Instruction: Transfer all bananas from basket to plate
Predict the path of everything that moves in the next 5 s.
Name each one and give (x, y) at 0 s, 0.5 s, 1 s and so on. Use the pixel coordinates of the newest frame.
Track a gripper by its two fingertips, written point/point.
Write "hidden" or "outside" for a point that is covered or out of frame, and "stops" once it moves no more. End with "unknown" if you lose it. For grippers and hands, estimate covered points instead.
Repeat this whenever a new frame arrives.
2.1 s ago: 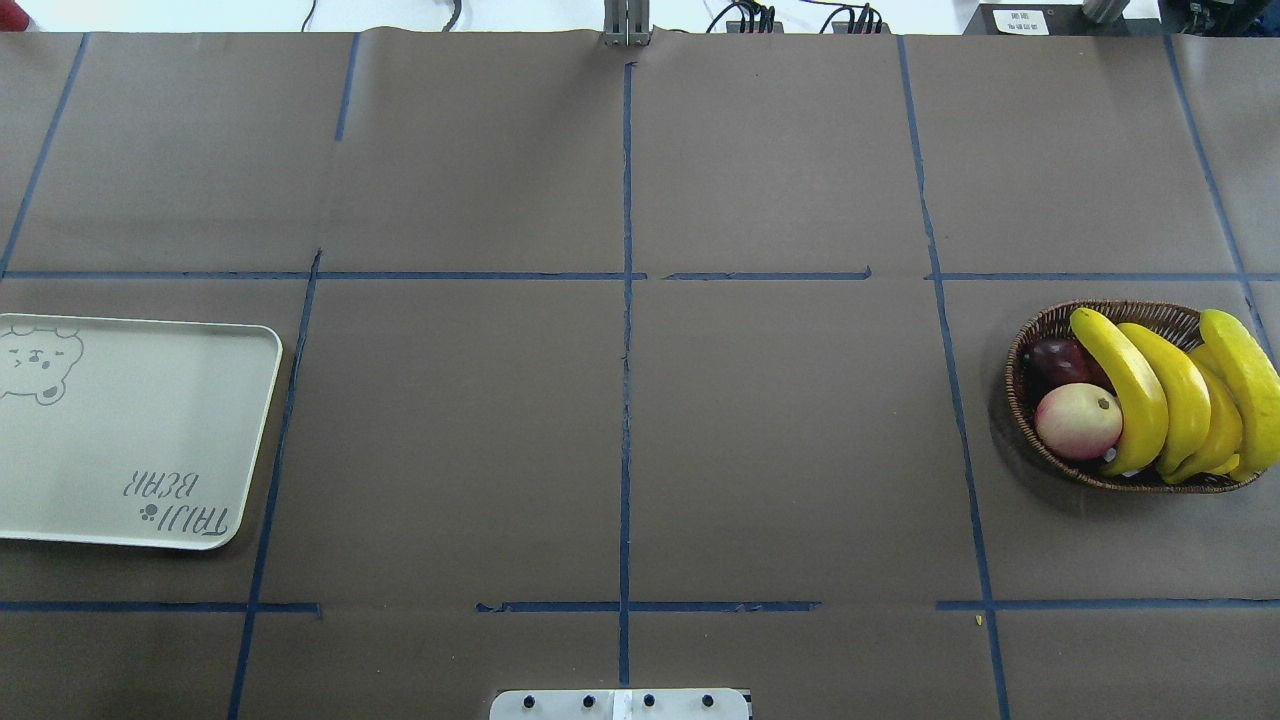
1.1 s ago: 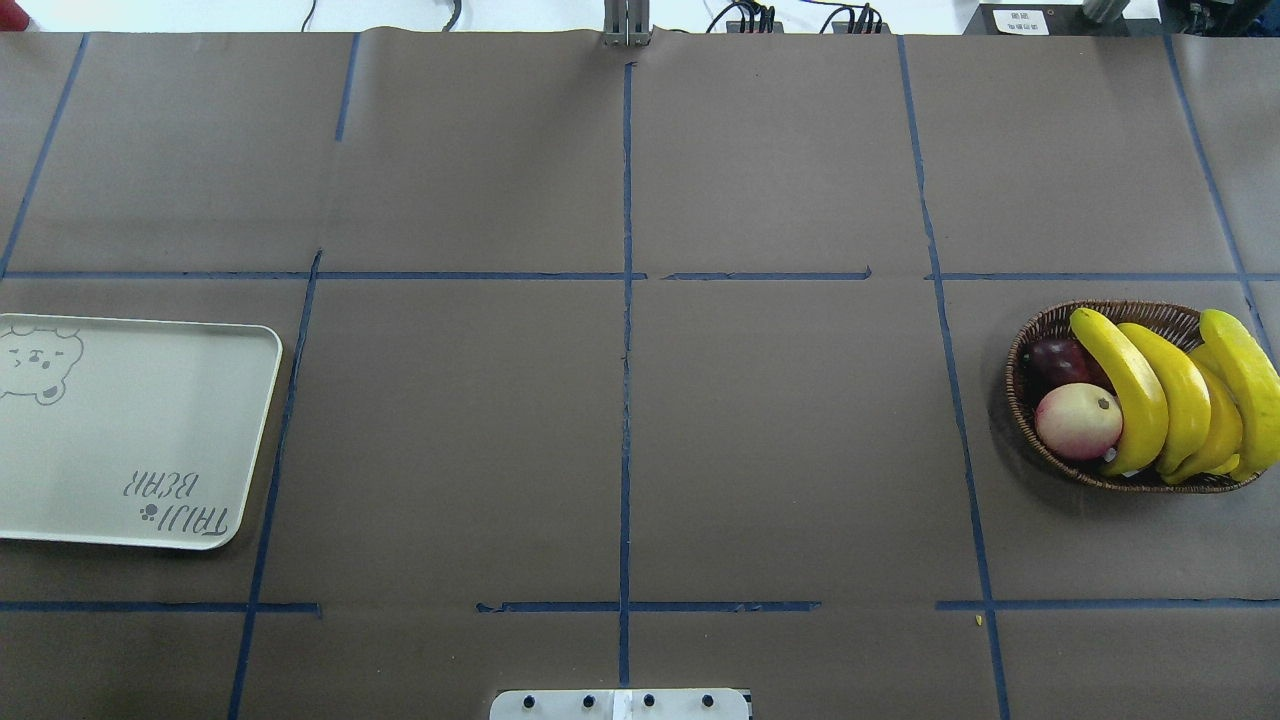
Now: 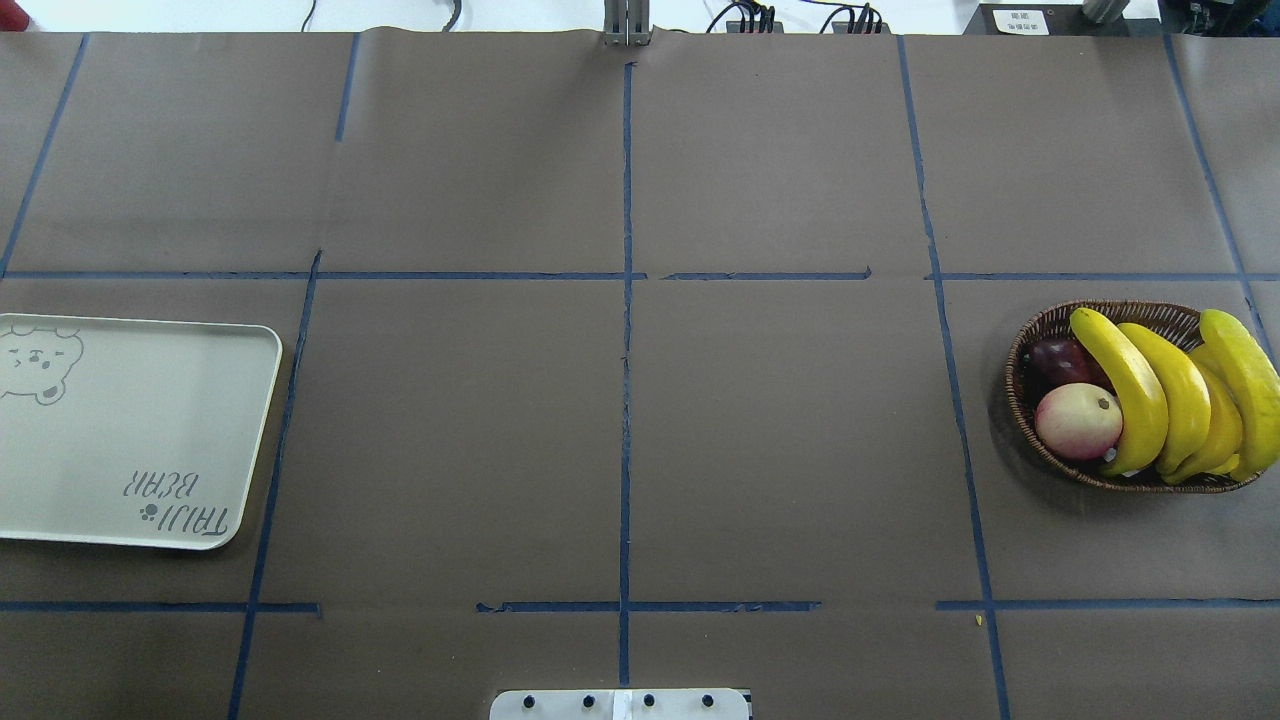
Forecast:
yellow banana: (1248, 384) (1248, 384) (1248, 384) (1248, 384) (1248, 384) (1248, 384) (1236, 372) (1244, 355) (1249, 321) (1243, 287) (1238, 234)
robot's right gripper: outside outside outside (1278, 390)/outside (1246, 414)/outside (1244, 428)/outside (1247, 432)/outside (1266, 428)/outside outside outside outside

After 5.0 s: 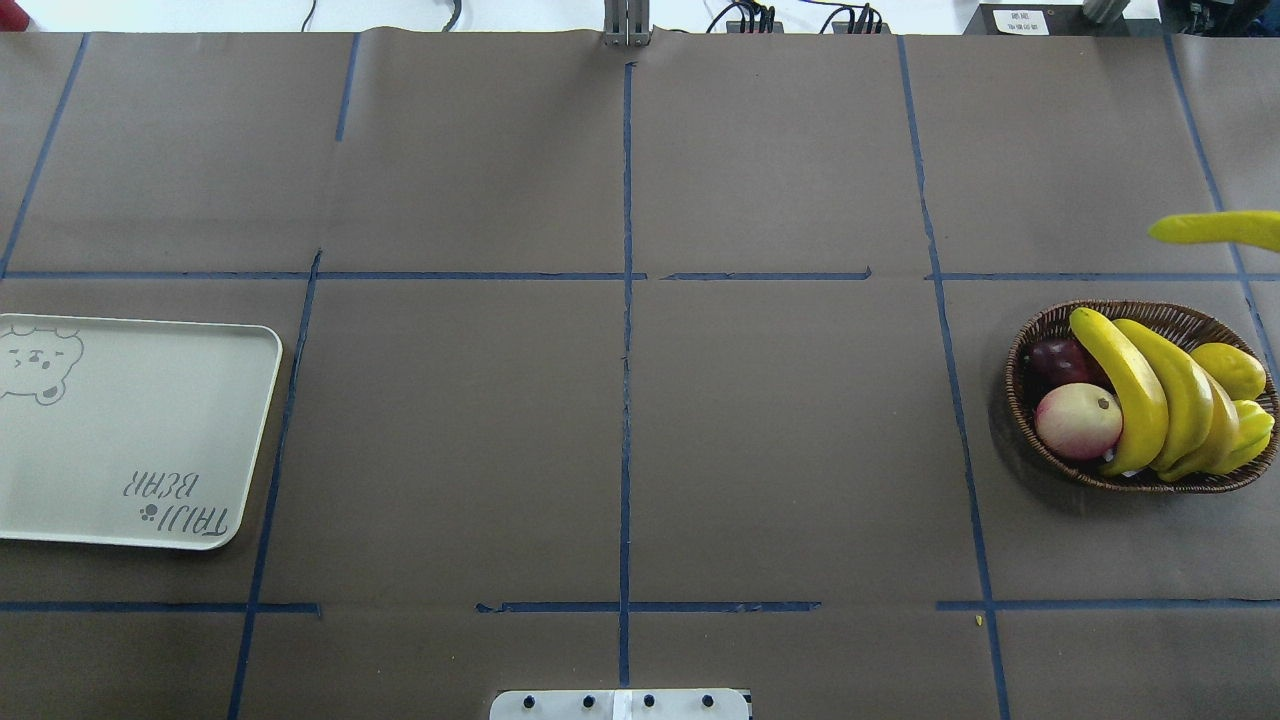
yellow banana: (1238, 230) (1181, 116) (954, 109) (744, 185) (642, 250) (637, 254) (631, 258) (627, 262) (623, 273) (610, 268) (510, 277)
robot's left gripper: outside outside outside/(13, 209) (49, 179)/(117, 162) (222, 165)/(283, 119) (429, 217)/(487, 153) (535, 222)/(587, 146) (583, 261)/(635, 186) (611, 252)/(632, 223) (603, 243)/(622, 217) (523, 245)/(543, 223)
robot's right gripper: outside (1212, 137)/(1236, 151) (944, 136)/(965, 154) (709, 231)/(730, 250) (627, 297)/(649, 314) (621, 303)/(644, 320) (616, 304)/(640, 321) (613, 305)/(636, 321) (607, 308)/(631, 325) (595, 297)/(645, 333) (611, 279)/(683, 317)

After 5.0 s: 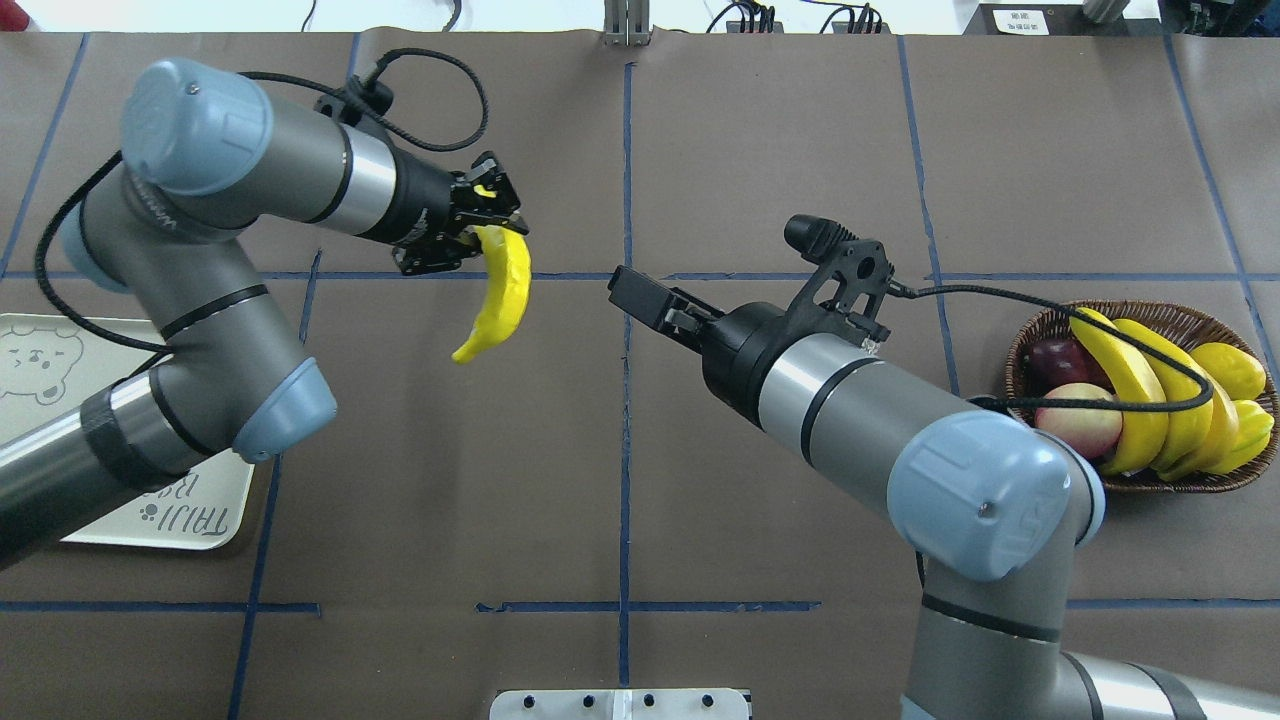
yellow banana: (502, 278) (268, 340) (129, 363) (30, 380) (39, 393) stops
yellow banana: (1174, 390) hidden hidden (1174, 390) (1174, 390) (1174, 390) (1174, 390) (1174, 390) (1172, 387) (1161, 380) (1173, 359)
robot's left gripper: (508, 247)/(529, 227) (291, 307)/(315, 299) (103, 345)/(131, 344) (32, 364)/(61, 365) outside/(61, 361) outside/(18, 316) outside/(28, 297) stops
robot's right gripper: (617, 278)/(690, 314) (738, 252)/(820, 267) (890, 216)/(970, 226) (978, 202)/(1057, 207) (1017, 213)/(1095, 215) (1136, 301)/(1212, 288) (1186, 380)/(1259, 383) (1173, 384)/(1239, 393) (1157, 390)/(1217, 397) (1158, 392)/(1197, 396) (1167, 395)/(1194, 397)

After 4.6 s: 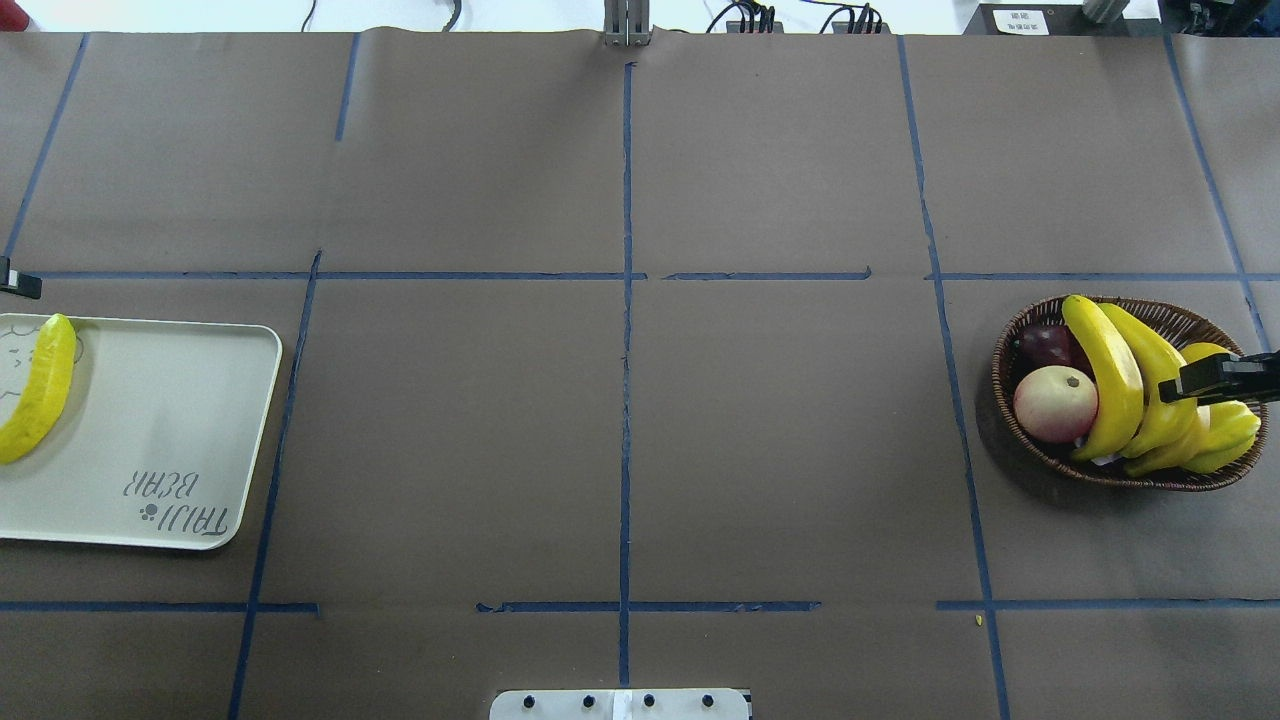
yellow banana: (1158, 378) (1177, 353) (1196, 326) (1085, 256) (863, 216) (727, 256) (671, 272) (654, 286) (651, 290) (646, 286) (598, 280)
robot's left gripper: outside/(34, 290) outside/(35, 291) outside/(36, 290) (7, 271)/(70, 259) (185, 221)/(242, 181) (397, 220)/(448, 150) (556, 253)/(604, 177) (619, 282)/(667, 207) (648, 280)/(684, 226) (652, 262)/(673, 231) (608, 245)/(626, 219)
robot's right gripper: (1161, 393)/(1194, 396) (1169, 392)/(1195, 394) (1210, 344)/(1233, 348) (1118, 231)/(1140, 240) (864, 227)/(891, 238) (723, 277)/(754, 285) (662, 299)/(694, 305) (648, 313)/(680, 318) (645, 318)/(677, 323) (638, 315)/(689, 323) (648, 311)/(730, 325)

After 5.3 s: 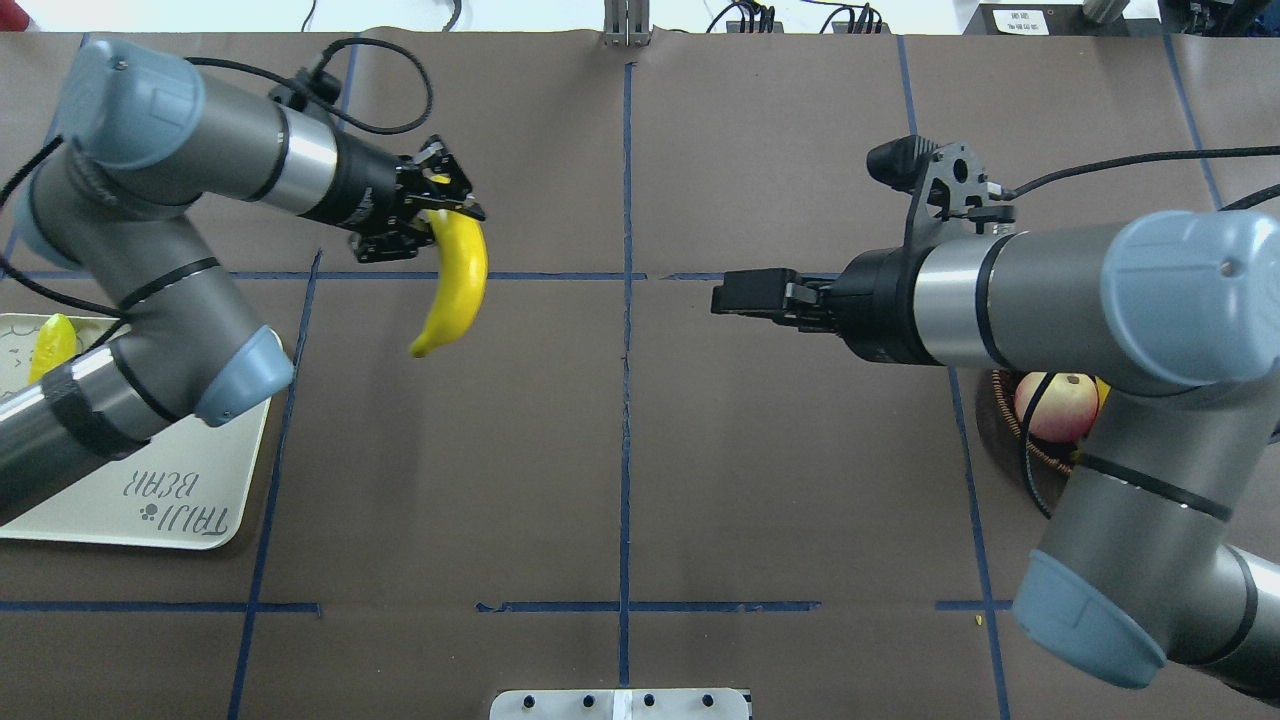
yellow banana: (456, 268) (177, 348) (126, 377) (106, 398) stops
yellow banana: (1108, 378) (1108, 378) (1108, 378) (1108, 378) (1108, 378) (1108, 378) (1108, 378) (1110, 380) (1139, 353) (992, 331) (821, 310)
robot's left gripper: (469, 240)/(488, 218) (199, 310)/(223, 300) (79, 359)/(108, 352) (39, 371)/(111, 355) (72, 364)/(142, 350) (98, 352)/(166, 339) (110, 345)/(177, 332) (112, 344)/(179, 331) (112, 344)/(179, 331) (143, 325)/(208, 310) (288, 264)/(345, 222)
robot's right gripper: (714, 302)/(794, 319) (826, 271)/(902, 294) (860, 271)/(935, 293) (897, 291)/(972, 307) (1009, 354)/(1087, 356) (1088, 389)/(1170, 391) (1073, 384)/(1152, 387) (1092, 387)/(1128, 389) (1123, 362)/(1153, 364) (1026, 273)/(1053, 279) (783, 264)/(810, 275)

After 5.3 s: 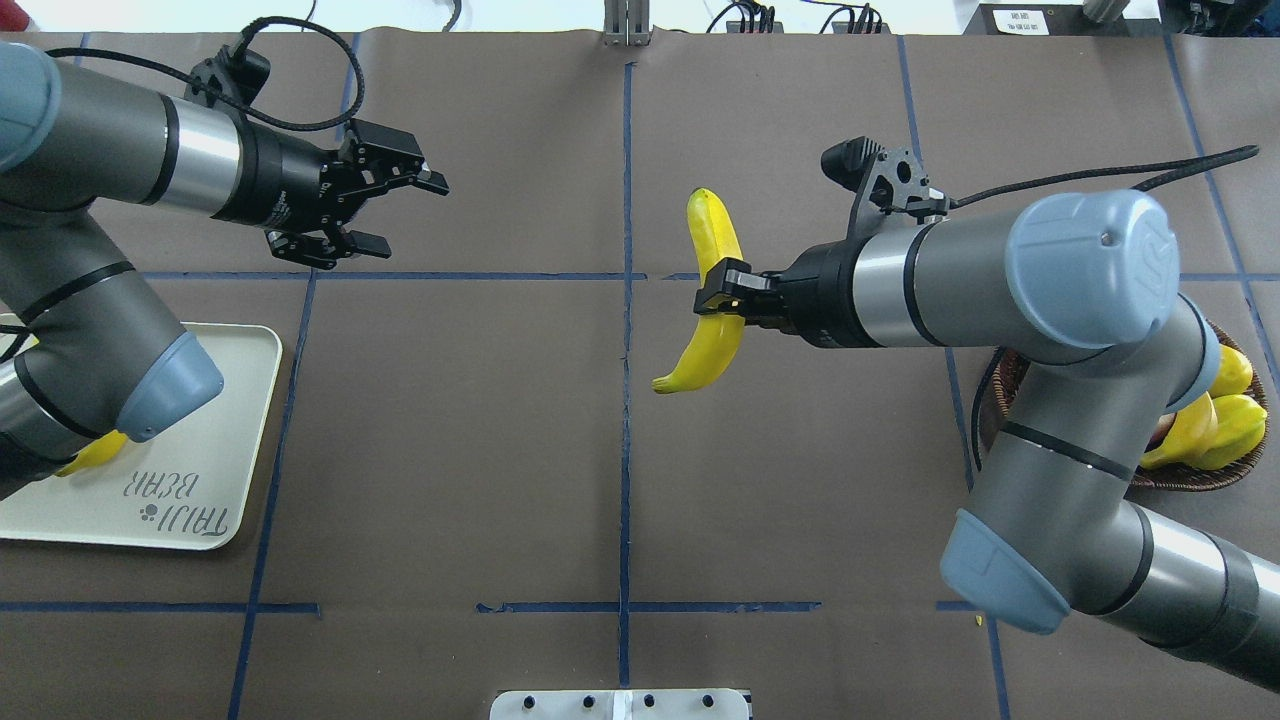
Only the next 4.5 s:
yellow banana: (712, 296) (667, 328) (657, 335) (656, 337) (656, 335) (627, 325) (468, 317) (216, 393) (154, 414) (158, 414)
robot's left gripper: (392, 247)/(446, 190) (521, 250)/(574, 180) (610, 283)/(667, 217) (636, 306)/(691, 247) (655, 288)/(675, 267) (642, 278)/(661, 256) (462, 271)/(479, 252) (201, 354)/(223, 345) (128, 375)/(178, 361) (123, 374)/(193, 355)
robot's right gripper: (697, 304)/(727, 314) (650, 341)/(680, 349) (642, 346)/(672, 353) (642, 346)/(673, 354) (642, 344)/(674, 352) (628, 328)/(707, 349) (727, 282)/(804, 311) (871, 263)/(946, 282) (905, 272)/(980, 287) (1013, 301)/(1088, 302)

